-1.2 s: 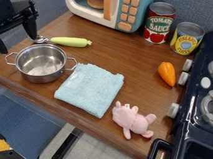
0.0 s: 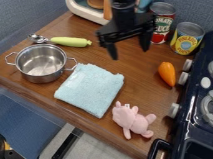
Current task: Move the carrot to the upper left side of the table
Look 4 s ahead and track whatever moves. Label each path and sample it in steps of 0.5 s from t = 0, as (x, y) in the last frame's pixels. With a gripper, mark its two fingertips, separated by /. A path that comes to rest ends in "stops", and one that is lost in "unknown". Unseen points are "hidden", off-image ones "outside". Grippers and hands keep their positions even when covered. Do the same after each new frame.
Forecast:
orange toy carrot: (167, 73) (167, 73) (167, 73) (166, 74) (155, 64) (129, 42) (99, 42) (90, 47) (90, 49)
black robot gripper: (115, 60)/(145, 51) (144, 66)/(172, 61) (154, 74)/(180, 69) (155, 75)/(175, 70) (144, 66)/(162, 61) (117, 46)/(135, 39) (89, 47)/(105, 39) (81, 50)/(97, 43) (81, 53)/(100, 43)

